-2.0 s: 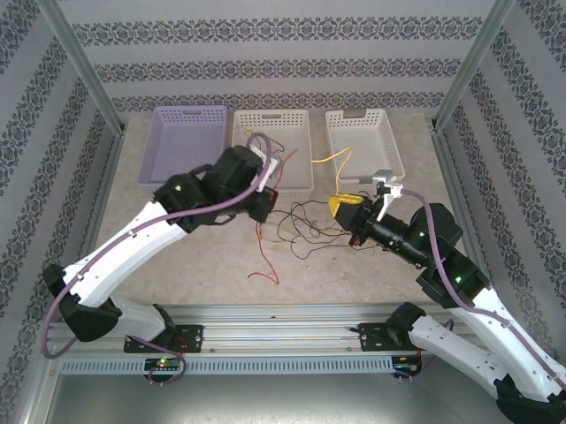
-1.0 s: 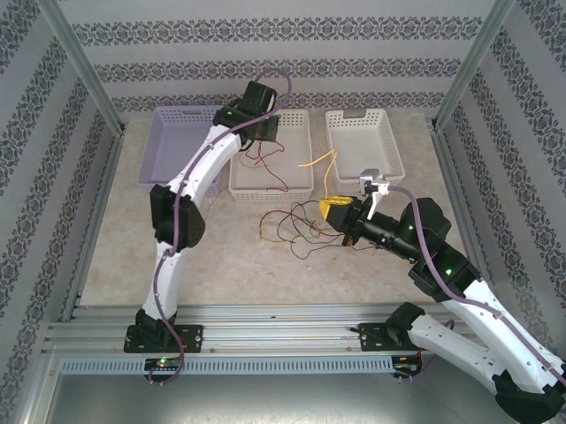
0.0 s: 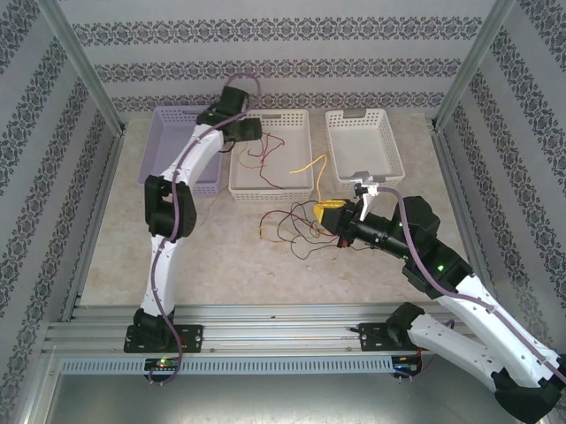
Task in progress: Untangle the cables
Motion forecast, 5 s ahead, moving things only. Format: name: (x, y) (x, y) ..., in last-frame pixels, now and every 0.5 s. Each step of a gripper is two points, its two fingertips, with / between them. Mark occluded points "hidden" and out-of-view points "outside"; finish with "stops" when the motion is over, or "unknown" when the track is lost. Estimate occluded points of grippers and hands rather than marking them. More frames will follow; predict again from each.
yellow cable: (232, 174) (232, 174) (232, 174) (232, 174) (232, 173) (232, 171) (229, 161) (207, 117) (184, 136) (187, 150) (192, 154)
yellow cable: (317, 187) (314, 188) (313, 188) (313, 189) (312, 189) (312, 189) (312, 189) (312, 188) (306, 188) (303, 187) (277, 147)
robot's left gripper: (233, 133)/(254, 131) (223, 127)/(239, 123) (224, 132)/(235, 129) (224, 135)/(235, 133) (228, 137)/(231, 137) (229, 133)/(230, 133) (227, 124)/(227, 124) (189, 63)/(189, 63) (154, 87)/(154, 87) (172, 121)/(172, 121) (175, 147)/(192, 137)
robot's right gripper: (315, 207)/(315, 207) (312, 208)/(312, 208) (311, 207)/(311, 207) (310, 208)/(310, 208) (310, 208)/(310, 208) (310, 208)/(310, 208) (310, 208)/(310, 208) (309, 208)/(309, 208) (304, 208)/(304, 208) (302, 209)/(302, 209) (290, 173)/(290, 173)

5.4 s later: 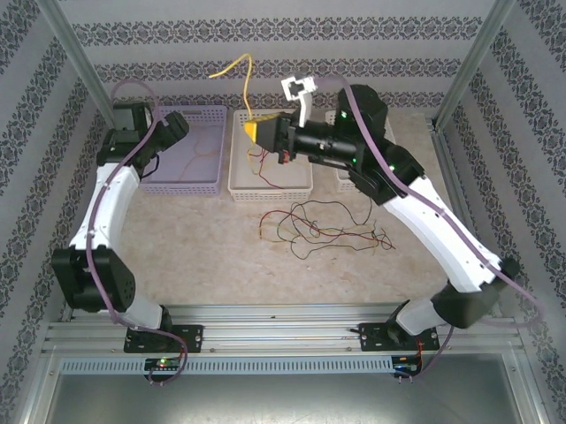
yellow cable: (246, 102) (220, 109) (194, 116) (179, 131) (181, 150) (193, 159) (197, 162) stops
robot's left gripper: (154, 142)/(180, 124) (133, 175)/(161, 155) (126, 203)/(154, 182) (126, 203)/(154, 182) (126, 203)/(154, 182) (127, 204)/(155, 183) (134, 208)/(160, 186) (142, 228)/(160, 203) (131, 233)/(144, 205) (134, 229)/(145, 203) (135, 210)/(143, 192)
robot's right gripper: (247, 128)/(247, 128) (181, 90)/(181, 90) (182, 130)/(182, 130) (178, 143)/(178, 143) (182, 163)/(187, 164) (180, 155)/(192, 156) (194, 137)/(210, 135) (267, 206)/(285, 199) (274, 229)/(290, 223) (272, 235)/(287, 227) (270, 234)/(286, 226)

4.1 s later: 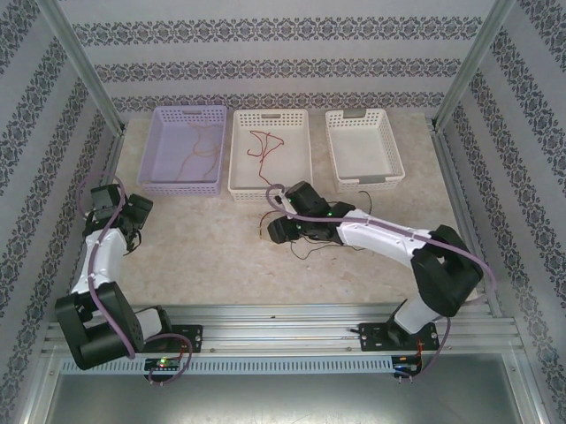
yellow cable: (198, 163) (198, 163) (198, 163) (198, 163) (195, 164) (188, 162) (180, 158) stops
robot's left gripper: (131, 235)/(144, 207) (134, 226)/(144, 200) (135, 209)/(143, 192) (137, 202)/(143, 193) (139, 197)/(142, 193) (142, 193)/(142, 193) (144, 177)/(144, 176) (158, 166)/(159, 165) (155, 202)/(166, 188) (144, 200)/(157, 189) (149, 199)/(160, 191)
robot's right gripper: (273, 231)/(289, 224) (272, 235)/(287, 227) (270, 234)/(285, 226) (267, 234)/(282, 225) (264, 235)/(279, 226) (263, 235)/(279, 226) stops

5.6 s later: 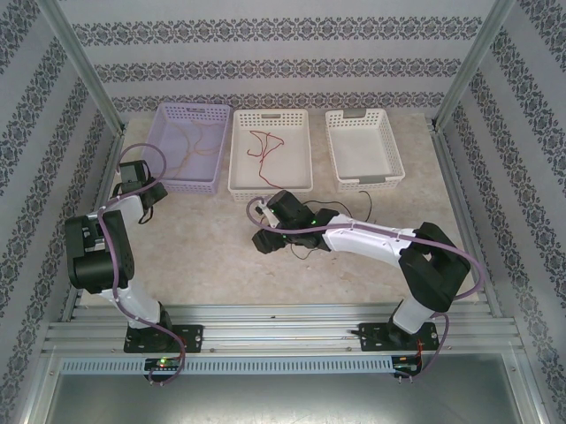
yellow cable: (179, 156) (179, 156) (180, 156) (181, 156) (185, 154) stops
robot's left gripper: (151, 192)/(155, 189) (152, 191)/(154, 190) (156, 190)/(156, 190) (156, 185)/(157, 185) (157, 168)/(158, 168) (165, 170)/(165, 170) (166, 175)/(166, 175) (161, 178)/(175, 171) (152, 161)/(180, 147) (189, 195)/(220, 187) (220, 221)/(249, 216)
robot's right gripper: (258, 240)/(273, 231) (258, 241)/(273, 231) (257, 240)/(273, 230) (257, 239)/(272, 229) (257, 239)/(272, 229) (257, 239)/(272, 230) (257, 241)/(272, 231) (257, 241)/(272, 231) (268, 238)/(284, 229) (289, 234)/(306, 227) (290, 240)/(302, 236)

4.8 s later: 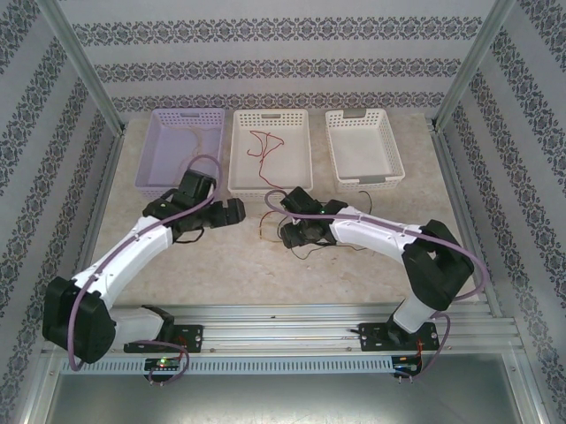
yellow cable: (298, 233) (298, 233) (298, 233) (298, 233) (296, 233) (289, 230) (276, 225) (252, 223) (224, 210) (196, 197) (174, 187)
red cable: (323, 230) (323, 230) (323, 230) (323, 230) (323, 230) (323, 230) (323, 230) (323, 231) (327, 236) (330, 242) (333, 246)
black cable: (328, 236) (328, 236) (328, 236) (328, 236) (327, 236) (325, 236) (321, 235) (318, 232) (318, 225) (317, 218) (315, 215)
robot's left gripper: (209, 218)/(239, 212) (231, 224)/(259, 221) (244, 224)/(268, 221) (257, 230)/(273, 230) (264, 231)/(271, 231) (265, 229)/(265, 229) (250, 229)/(251, 229) (216, 231)/(216, 231) (173, 215)/(173, 215) (136, 214)/(136, 214) (92, 209)/(92, 209)
robot's right gripper: (289, 238)/(303, 233) (294, 239)/(300, 238) (295, 238)/(303, 236) (298, 235)/(307, 233) (296, 235)/(305, 233) (298, 233)/(306, 231) (299, 231)/(300, 230) (313, 227)/(313, 227) (359, 218)/(359, 218) (384, 220)/(384, 220) (401, 225)/(401, 225)

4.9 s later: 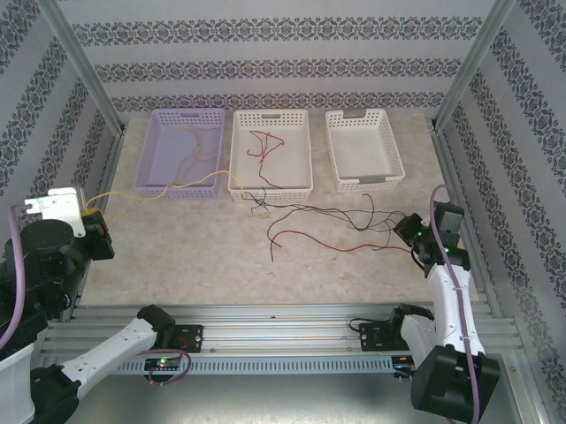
yellow cable: (174, 186) (174, 190) (191, 188) (214, 185) (213, 185) (211, 185) (208, 185) (188, 185) (176, 161) (184, 130) (182, 138)
black cable: (317, 213) (310, 223) (302, 229) (296, 232) (294, 232) (294, 232) (294, 232) (299, 235) (315, 232) (325, 230) (337, 230)
robot's left gripper: (97, 210)/(97, 210) (75, 204)/(76, 204) (153, 193)/(154, 193) (176, 189)/(177, 189) (175, 189)/(175, 189) (175, 190)/(175, 190) (170, 189)/(170, 189) (147, 181)/(148, 181) (126, 166)/(126, 166) (148, 143)/(148, 143) (153, 137)/(153, 137)
robot's right gripper: (401, 224)/(401, 224) (400, 229)/(400, 229) (361, 223)/(372, 230) (289, 230)/(303, 226) (264, 223)/(277, 217) (250, 222)/(263, 216) (250, 222)/(259, 218) (263, 231)/(263, 231) (285, 233)/(285, 233) (293, 220)/(293, 220) (316, 223)/(316, 223)

